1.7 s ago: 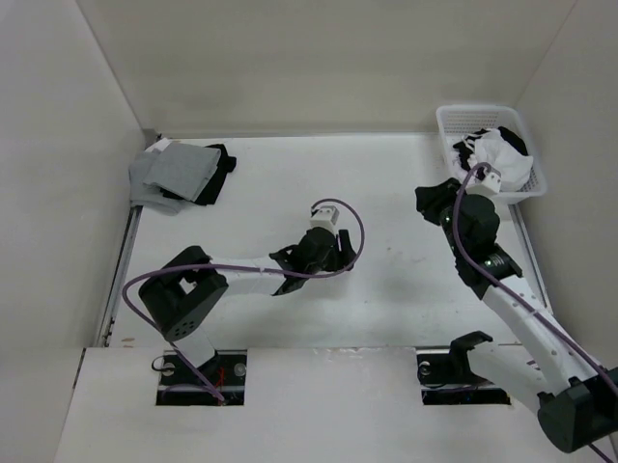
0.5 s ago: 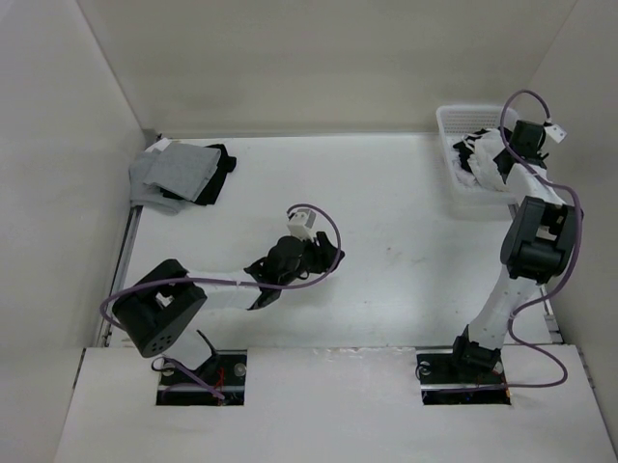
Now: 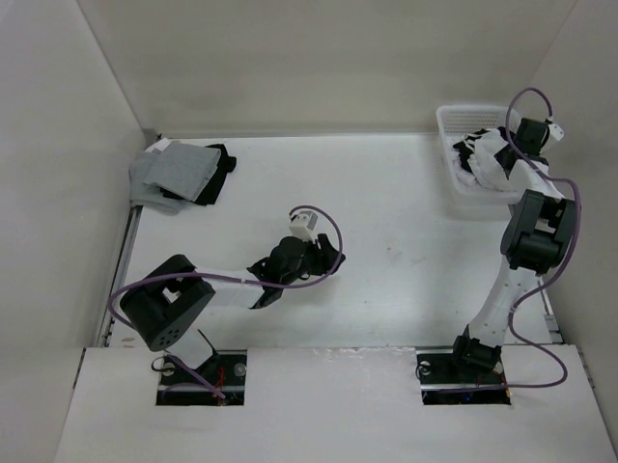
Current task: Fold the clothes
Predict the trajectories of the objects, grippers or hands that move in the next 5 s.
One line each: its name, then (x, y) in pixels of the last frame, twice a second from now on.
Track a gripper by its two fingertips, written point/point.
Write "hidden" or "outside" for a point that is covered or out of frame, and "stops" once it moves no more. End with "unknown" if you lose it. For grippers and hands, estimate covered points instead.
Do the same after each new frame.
white tank top: (496, 160) (433, 186) (372, 218) (332, 275) (332, 275) (332, 275) (323, 274) (315, 274) (318, 275) (321, 276) (320, 243)
robot's left gripper: (331, 254)/(344, 256) (327, 249)/(340, 250) (282, 218)/(294, 215) (276, 242)/(287, 237) (279, 270)/(290, 268) (284, 281)/(295, 279) (282, 280)/(285, 279) (259, 276)/(261, 275) (268, 259)/(270, 258) (277, 233)/(279, 232) (285, 167)/(287, 166)
robot's right gripper: (506, 159)/(506, 159) (494, 106)/(494, 106) (419, 100)/(419, 100) (357, 186)/(362, 189) (346, 239)/(349, 239) (328, 218)/(335, 218) (339, 217)/(351, 219) (325, 214)/(334, 215) (320, 220)/(326, 221) (315, 225)/(315, 225) (356, 161)/(356, 161)

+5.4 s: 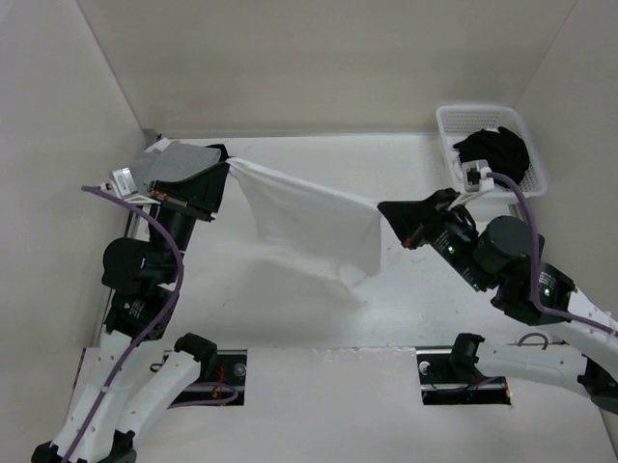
white tank top: (316, 220) (309, 269) (294, 285) (294, 285) (297, 217) (308, 153) (314, 189) (315, 191) (316, 195) (316, 199) (317, 200)
robot's left gripper: (226, 161)/(228, 161) (245, 206)/(246, 205) (247, 208)/(249, 207) (232, 231)/(234, 229) (245, 161)/(246, 159) (244, 173)/(247, 172) (235, 246)/(243, 240) (238, 227)/(246, 220) (241, 220)/(247, 213) (238, 221)/(245, 215) (237, 227)/(244, 219)
robot's right gripper: (378, 200)/(378, 200) (361, 215)/(363, 216) (345, 239)/(355, 242) (324, 222)/(326, 223) (332, 144)/(332, 144) (350, 179)/(350, 179) (359, 253)/(365, 254) (349, 229)/(356, 232) (345, 239)/(345, 239) (355, 270)/(366, 270) (348, 253)/(357, 256)

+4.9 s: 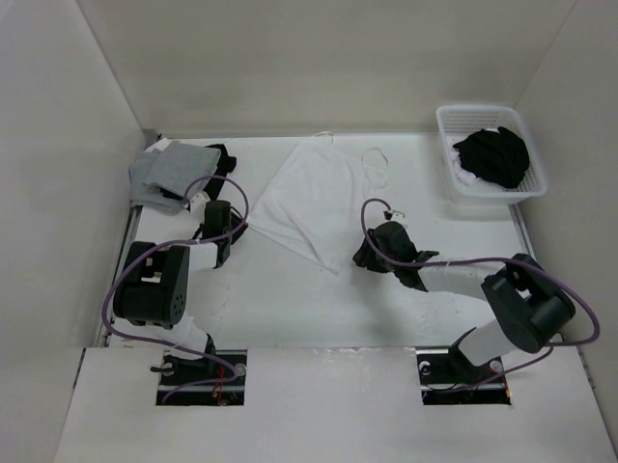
white tank top: (317, 201) (318, 199) (316, 209) (315, 214) (313, 216) (319, 222) (326, 228) (317, 195) (318, 180) (319, 247) (321, 257)
robot's left gripper: (236, 228)/(243, 221) (244, 219)/(245, 218) (252, 251)/(254, 250) (248, 256)/(250, 254) (248, 258)/(250, 257) (239, 214)/(241, 213) (221, 162)/(222, 160) (239, 137)/(241, 135) (241, 176)/(243, 174) (241, 264)/(243, 262) (253, 228)/(254, 227)
robot's right gripper: (354, 258)/(364, 260) (348, 249)/(348, 249) (370, 239)/(376, 244) (366, 259)/(372, 261) (365, 267)/(366, 268) (388, 218)/(388, 218) (420, 179)/(420, 179) (383, 138)/(383, 138) (386, 187)/(386, 187) (372, 292)/(372, 292) (383, 254)/(383, 254)

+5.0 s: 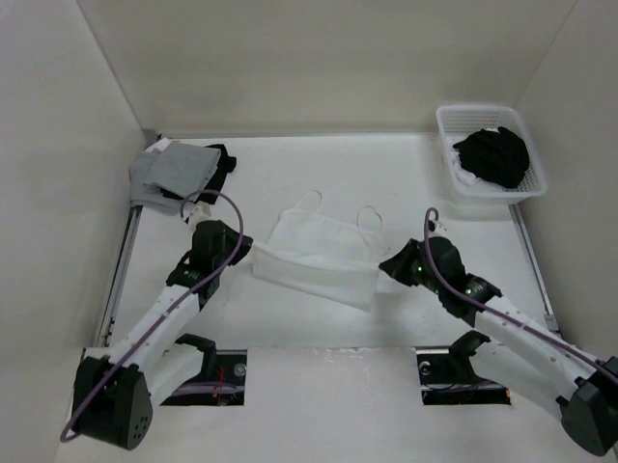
white tank top: (322, 258) (335, 226) (336, 226) (336, 226) (336, 226) (336, 226) (315, 243) (313, 263) (314, 248) (311, 229) (316, 232)
robot's left gripper: (249, 239)/(251, 238) (278, 173)/(280, 172) (262, 207)/(268, 201) (268, 235)/(276, 228) (270, 234)/(274, 231) (270, 235)/(272, 233) (247, 206)/(249, 204) (243, 213)/(245, 211) (250, 210)/(252, 208) (252, 201)/(254, 199) (250, 229)/(252, 227)
robot's right gripper: (381, 264)/(381, 264) (404, 207)/(404, 207) (402, 215)/(402, 215) (391, 262)/(397, 266) (378, 265)/(386, 270) (379, 266)/(379, 267) (384, 238)/(384, 238) (385, 236)/(385, 236) (369, 204)/(369, 204) (370, 205)/(370, 205) (374, 241)/(374, 241)

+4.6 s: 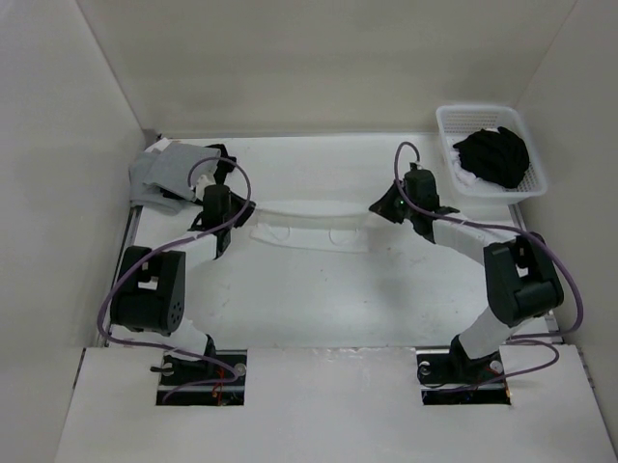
white tank top: (311, 226) (317, 233) (321, 238) (321, 238) (321, 238) (331, 243) (339, 246) (334, 246) stops
robot's left gripper: (252, 204)/(254, 202) (250, 230)/(252, 228) (249, 241)/(253, 236) (286, 219)/(289, 216) (270, 223)/(273, 221) (279, 228)/(282, 225) (283, 233)/(287, 230) (280, 237)/(283, 234) (306, 237)/(310, 235) (309, 242)/(313, 240) (299, 241)/(305, 237)
robot's right gripper: (370, 207)/(370, 207) (374, 244)/(374, 244) (374, 254)/(380, 257) (372, 250)/(377, 254) (372, 248)/(372, 248) (389, 246)/(389, 246) (379, 223)/(379, 223) (318, 219)/(318, 219) (320, 223)/(320, 223) (322, 221)/(322, 221) (331, 198)/(333, 199)

